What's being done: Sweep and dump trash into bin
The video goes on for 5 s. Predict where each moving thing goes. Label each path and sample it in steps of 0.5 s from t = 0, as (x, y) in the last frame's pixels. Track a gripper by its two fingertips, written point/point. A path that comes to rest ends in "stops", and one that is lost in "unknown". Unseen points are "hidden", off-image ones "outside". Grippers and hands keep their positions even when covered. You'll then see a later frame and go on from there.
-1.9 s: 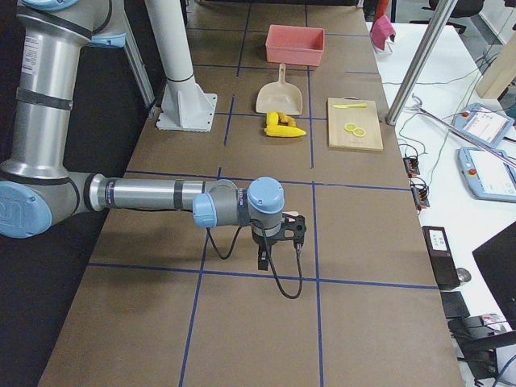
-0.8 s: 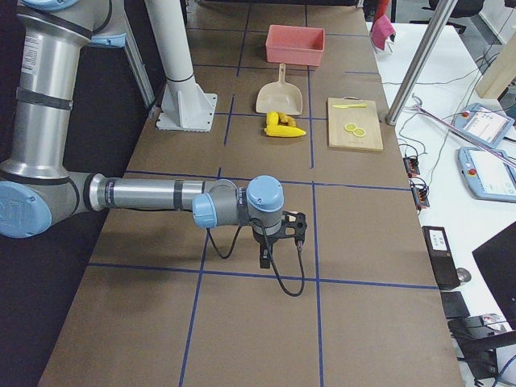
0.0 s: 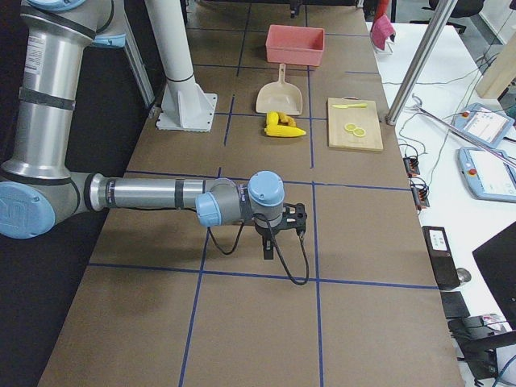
beige hand brush with black bristles: (266, 218) (266, 218) (266, 218) (267, 215) (268, 211) (270, 206) (271, 192) (271, 174) (271, 158) (268, 150) (267, 143)
robot's left gripper: (300, 24)/(295, 26) (307, 41)/(297, 43) (304, 54)/(292, 56) (300, 62)/(287, 63) (298, 67)/(284, 68) (294, 73)/(279, 75) (296, 74)/(279, 74) (295, 74)/(279, 74) (287, 82)/(270, 81) (283, 87)/(268, 85) (283, 87)/(277, 86)
robot's right gripper: (269, 226)/(269, 251) (267, 205)/(266, 229) (257, 200)/(254, 221) (247, 202)/(244, 223) (241, 208)/(239, 226) (241, 211)/(241, 217) (247, 189)/(247, 194) (248, 170)/(248, 175) (244, 157)/(244, 162) (240, 149)/(240, 154) (240, 140)/(240, 144)

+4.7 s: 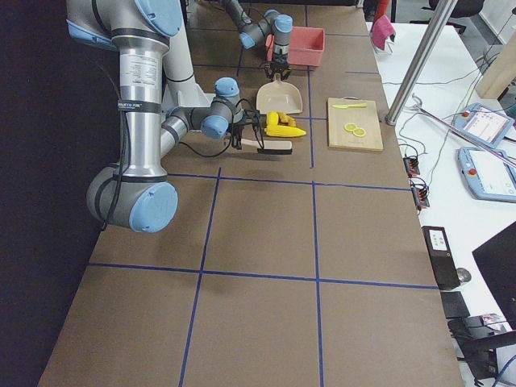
beige hand brush with black bristles: (267, 147) (268, 141) (268, 135) (267, 136) (268, 130) (269, 119) (270, 116) (272, 116) (280, 122) (288, 134) (297, 150)
beige dustpan: (279, 94) (282, 96) (285, 97) (285, 98) (285, 104) (285, 112) (284, 112) (285, 111) (288, 107) (297, 82) (309, 44)
yellow toy corn cob: (285, 131) (285, 131) (285, 131) (285, 131) (287, 127) (289, 119) (288, 118) (289, 116) (292, 113) (300, 87) (311, 48)
small yellow toy vegetable: (272, 119) (272, 119) (272, 119) (272, 119) (274, 114) (276, 107) (280, 105) (283, 103) (284, 102) (291, 78) (300, 41)
tan toy ginger root: (287, 120) (287, 120) (287, 120) (287, 120) (290, 117) (294, 112) (294, 112) (295, 110) (298, 107) hidden hidden
robot's left gripper: (282, 87)/(271, 86) (284, 87)/(279, 87) (286, 87)/(280, 87) (286, 88)/(281, 88) (286, 93)/(280, 93) (283, 101)/(277, 101) (282, 103)/(277, 103) (283, 103)/(277, 104) (286, 99)/(280, 100) (293, 81)/(287, 82) (304, 41)/(299, 42)
robot's right gripper: (240, 144)/(239, 148) (241, 137)/(240, 142) (243, 132)/(242, 136) (241, 133)/(240, 137) (241, 126)/(241, 130) (244, 116)/(243, 120) (244, 112)/(244, 116) (246, 107)/(245, 111) (253, 114)/(252, 119) (257, 131)/(256, 135) (263, 147)/(262, 152)

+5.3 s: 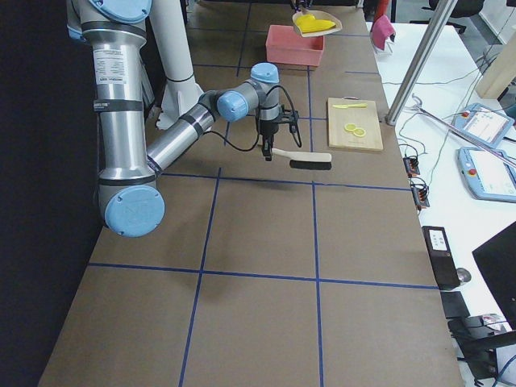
beige hand brush with black bristles: (302, 159) (308, 168) (310, 172) (311, 177) (314, 178) (315, 177) (315, 177) (313, 177) (311, 177) (295, 190) (279, 200)
beige dustpan: (316, 23) (315, 12) (315, 8) (316, 11) (317, 12) (319, 14) (312, 28) (293, 58) (275, 88) (272, 92) (272, 93)
yellow toy corn cob: (317, 26) (315, 15) (314, 12) (311, 30) hidden hidden hidden hidden hidden hidden hidden
small yellow toy vegetable: (306, 19) (304, 9) (305, 5) (306, 16) (303, 38) (309, 45) (312, 48) stops
robot's left gripper: (305, 21)/(300, 22) (303, 7)/(298, 8) (310, 3)/(305, 6) outside/(314, 1) outside outside (312, 21)/(306, 22) (285, 65)/(279, 65) (280, 81)/(275, 81) (279, 84)/(272, 83) (291, 77)/(275, 77)
robot's right gripper: (269, 155)/(269, 160) (276, 164)/(275, 169) (277, 169)/(276, 174) (279, 172)/(278, 176) (281, 174)/(280, 179) (282, 172)/(281, 177) (283, 171)/(283, 176) (282, 171)/(281, 176) (281, 172)/(280, 177) (262, 185)/(261, 191) (243, 198)/(242, 203)

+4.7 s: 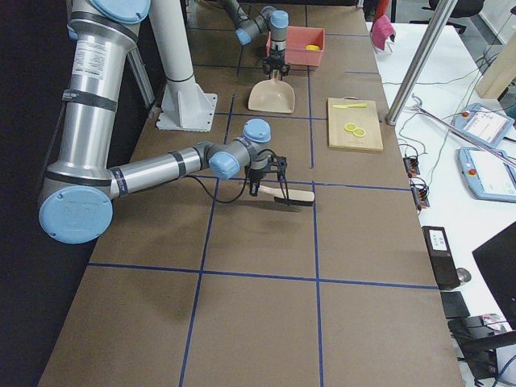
beige hand brush with black bristles: (286, 196) (273, 204) (259, 213) (252, 215) stops
robot's left gripper: (283, 83)/(271, 82) (301, 69)/(284, 70) (314, 52)/(297, 57) (320, 31)/(306, 37) (319, 1)/(308, 10) outside/(301, 1) outside outside outside stops
robot's right gripper: (251, 192)/(251, 197) (236, 202)/(236, 208) (227, 209)/(226, 215) (224, 210)/(223, 219) (239, 195)/(234, 216) (249, 207)/(241, 230) (255, 222)/(250, 248) (261, 224)/(257, 250) (271, 229)/(268, 254) (273, 228)/(271, 254) (275, 228)/(272, 254)

